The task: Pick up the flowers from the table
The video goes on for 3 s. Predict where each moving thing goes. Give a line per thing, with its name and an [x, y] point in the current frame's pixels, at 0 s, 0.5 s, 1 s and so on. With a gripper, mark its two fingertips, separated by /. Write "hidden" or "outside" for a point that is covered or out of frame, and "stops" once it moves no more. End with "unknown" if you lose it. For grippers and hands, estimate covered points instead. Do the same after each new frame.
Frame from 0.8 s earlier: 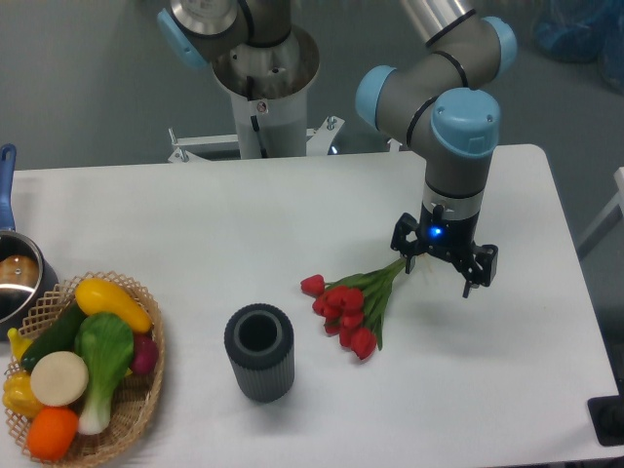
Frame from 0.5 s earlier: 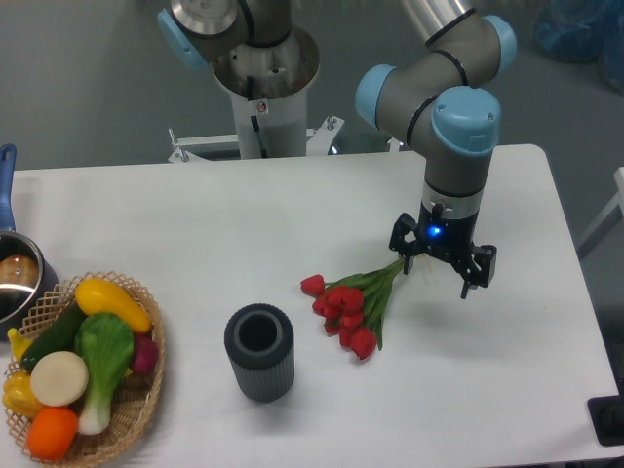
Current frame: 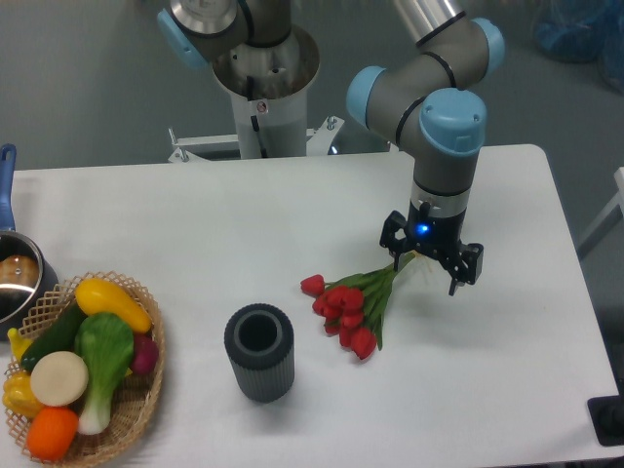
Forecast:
red tulip bouquet: [363, 295] [363, 295] [363, 295] [363, 295] [366, 298] [370, 302] [371, 306]
black two-finger gripper: [396, 270]/[451, 294] [384, 247]/[429, 278] [371, 246]/[410, 281] [372, 254]/[400, 282] [383, 262]/[402, 282] [395, 270]/[407, 282] [401, 276]/[409, 285]

